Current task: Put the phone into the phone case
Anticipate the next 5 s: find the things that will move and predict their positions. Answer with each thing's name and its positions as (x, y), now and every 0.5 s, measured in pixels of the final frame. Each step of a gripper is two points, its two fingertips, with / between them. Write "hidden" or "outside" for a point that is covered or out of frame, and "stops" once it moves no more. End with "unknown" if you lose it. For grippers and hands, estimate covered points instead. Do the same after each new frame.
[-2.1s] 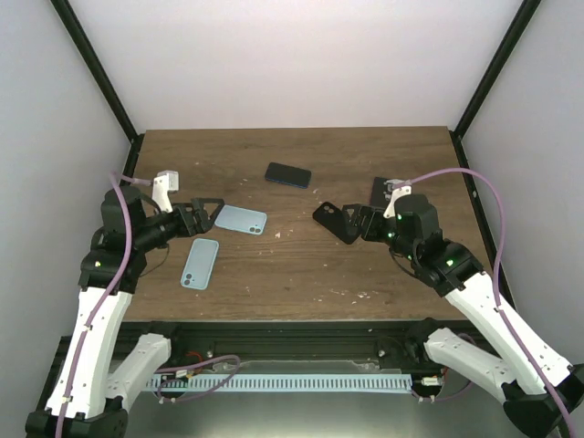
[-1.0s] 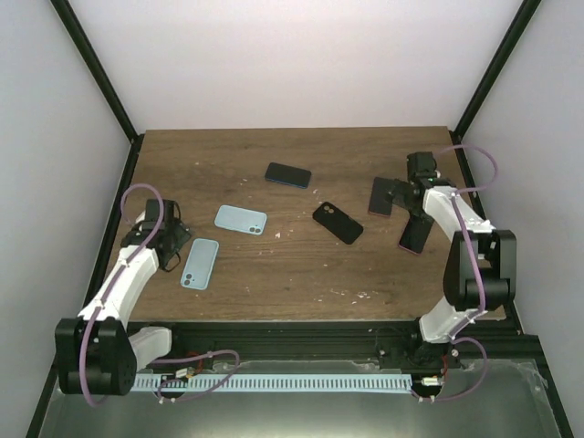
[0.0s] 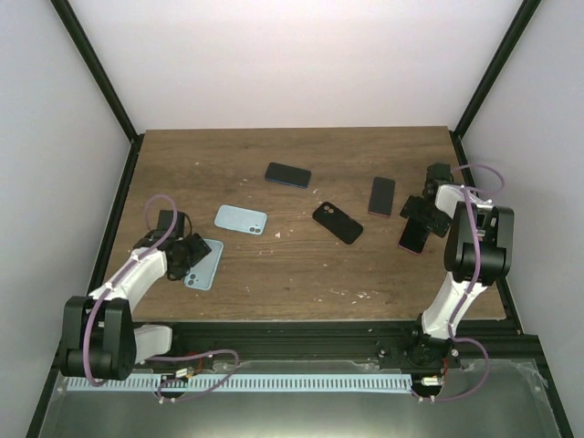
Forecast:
lavender-blue phone case: (203, 265) (206, 266) (206, 266) (210, 266) (220, 266) (225, 266) (251, 269) (260, 271) (261, 271) (264, 271) (269, 273)
black phone with magenta edge: (416, 233) (411, 233) (406, 234) (405, 234) (403, 234) (399, 234) (361, 231) (324, 235) (297, 244) (297, 244) (286, 248)
robot's left gripper: (187, 265)/(206, 248) (195, 265)/(213, 250) (174, 270)/(196, 252) (188, 271)/(208, 254) (196, 269)/(215, 253) (207, 271)/(218, 263) (236, 273)/(245, 266) (255, 277)/(264, 269) (236, 268)/(251, 261) (248, 281)/(263, 273) (245, 274)/(261, 260)
robot's right gripper: (408, 217)/(435, 231) (400, 220)/(422, 230) (393, 220)/(421, 232) (392, 230)/(418, 240) (392, 232)/(415, 241) (387, 232)/(411, 241) (347, 229)/(371, 234) (312, 235)/(336, 238) (284, 248)/(307, 250) (284, 246)/(307, 248) (274, 249)/(296, 251)

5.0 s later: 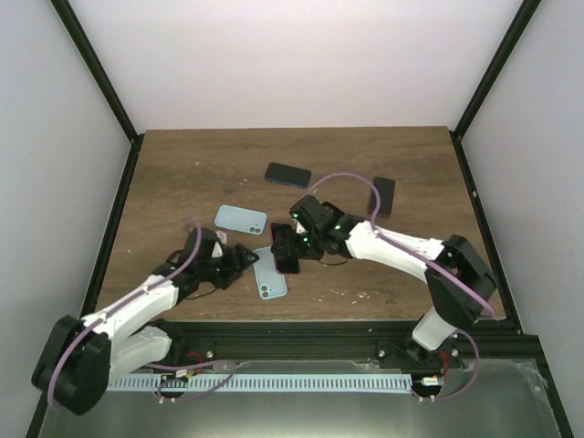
black phone with magenta edge: (286, 248) (266, 264) (266, 269) (268, 268) (269, 268) (270, 268) (270, 268) (271, 267) stops
robot's left gripper: (243, 272)/(258, 258) (213, 265)/(231, 247) (217, 268)/(232, 253) (223, 271)/(235, 256) (225, 272)/(236, 259) (232, 274)/(240, 266) (249, 266)/(254, 262) (255, 266)/(256, 265) (258, 264)/(261, 262) (260, 259)/(262, 258) (263, 258)/(265, 257)
robot's right gripper: (272, 250)/(295, 252) (251, 269)/(275, 268) (253, 272)/(276, 271) (256, 270)/(280, 268) (255, 270)/(283, 269) (262, 261)/(285, 260) (279, 266)/(294, 265) (275, 267)/(288, 266) (277, 266)/(289, 266) (281, 265)/(292, 265) (278, 263)/(288, 263)

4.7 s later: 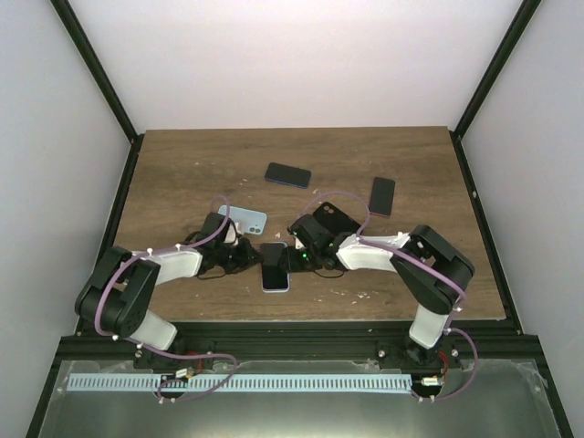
lavender-blue phone case: (276, 266) (276, 266) (276, 266) (276, 266) (276, 266) (276, 266) (276, 266) (274, 266) (272, 266) (269, 266) (267, 238)
black phone with magenta edge: (275, 266) (276, 266) (276, 266) (276, 266) (276, 266) (276, 266) (276, 266) (274, 266) (271, 265) (268, 265) (267, 237)
robot's left gripper: (261, 258)/(263, 257) (263, 258)/(265, 256) (260, 257)/(265, 254) (263, 258)/(263, 258) (263, 259)/(263, 259) (258, 268)/(263, 266) (263, 272)/(264, 272) (259, 273)/(262, 271) (258, 272)/(261, 270) (254, 272)/(263, 266) (247, 249)/(258, 243)
robot's right gripper: (280, 264)/(291, 263) (278, 263)/(288, 263) (279, 261)/(288, 260) (280, 261)/(288, 260) (280, 261)/(288, 261) (286, 268)/(295, 270) (279, 273)/(288, 275) (276, 272)/(284, 275) (272, 271)/(278, 275) (274, 273)/(276, 274) (276, 250)/(277, 251)

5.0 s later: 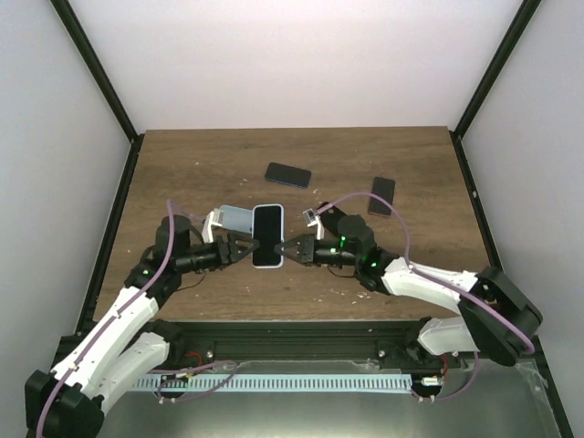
lavender-blue phone case: (267, 236) (270, 226) (271, 232) (273, 231) (275, 228) (278, 226) (279, 232) (279, 232) (278, 233) (280, 250) (275, 265)
black phone with magenta edge: (267, 235) (270, 226) (271, 232) (273, 231) (275, 228) (278, 226) (279, 232) (279, 232) (278, 233) (279, 250) (274, 265)
robot's left gripper: (248, 249)/(258, 244) (257, 250)/(260, 247) (258, 250)/(258, 250) (259, 250)/(261, 248) (254, 255)/(262, 249) (259, 260)/(261, 251) (260, 256)/(261, 249) (264, 253)/(264, 250) (262, 254)/(264, 250) (236, 245)/(255, 231) (216, 252)/(241, 237)
robot's right gripper: (276, 248)/(277, 248) (279, 242)/(280, 242) (280, 246)/(280, 247) (279, 253)/(280, 253) (280, 253)/(281, 254) (284, 239)/(285, 240) (286, 244)/(287, 245) (285, 243)/(286, 244) (285, 244)/(286, 245) (287, 260)/(289, 260) (281, 273)/(283, 273)

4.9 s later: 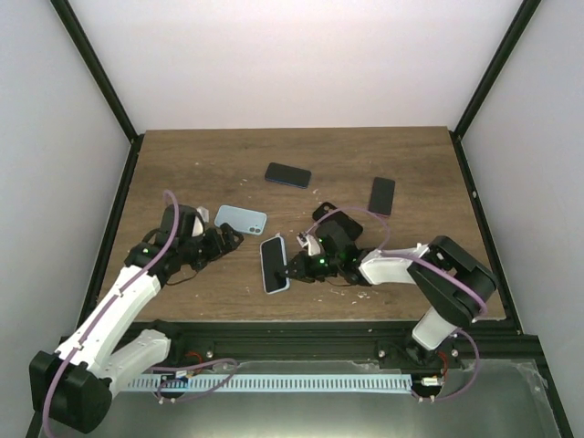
light blue phone case: (241, 220) (241, 220) (241, 220) (241, 220) (241, 220) (241, 219) (242, 220) (241, 228) (242, 248) (246, 266) (245, 270)
dark phone with pink edge: (381, 196) (381, 196) (381, 196) (381, 196) (381, 196) (382, 196) (383, 197) (383, 200) (371, 207) (348, 213) (310, 227)
robot's left gripper: (217, 252)/(242, 237) (214, 253)/(239, 238) (221, 252)/(243, 237) (223, 241)/(241, 229) (227, 236)/(240, 226) (230, 229)/(241, 221) (232, 228)/(234, 227) (227, 230)/(227, 230) (231, 250)/(231, 250) (232, 266)/(232, 266) (215, 261)/(238, 248)
robot's right gripper: (282, 272)/(283, 273) (281, 273)/(290, 276) (307, 222)/(333, 228) (358, 188)/(387, 198) (367, 193)/(397, 200) (370, 197)/(398, 204) (373, 197)/(396, 202) (372, 200)/(395, 205) (366, 205)/(389, 210) (337, 215)/(360, 219) (299, 229)/(321, 232)

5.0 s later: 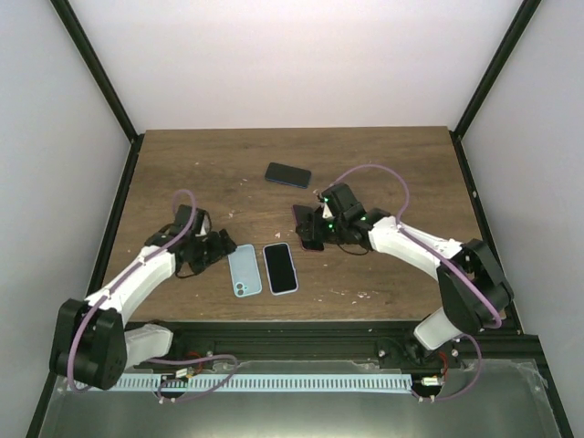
dark phone with pink edge: (308, 228) (272, 243) (247, 254) (243, 259) (242, 262) (257, 261) (268, 259) (269, 255) (257, 257) (252, 261) (250, 266)
robot's left gripper: (212, 260)/(236, 246) (186, 253)/(213, 234) (165, 239)/(192, 219) (157, 236)/(183, 217) (164, 238)/(187, 220) (206, 268)/(222, 253) (224, 276)/(239, 261) (236, 283)/(251, 268) (193, 247)/(215, 230) (173, 254)/(199, 235) (178, 253)/(201, 236)
robot's right gripper: (297, 230)/(318, 233) (261, 245)/(283, 247) (236, 257)/(257, 259) (226, 265)/(249, 267) (229, 265)/(252, 267) (246, 266)/(270, 268) (258, 261)/(282, 264) (258, 255)/(282, 258) (245, 260)/(269, 263) (235, 263)/(259, 266) (236, 269)/(261, 272)

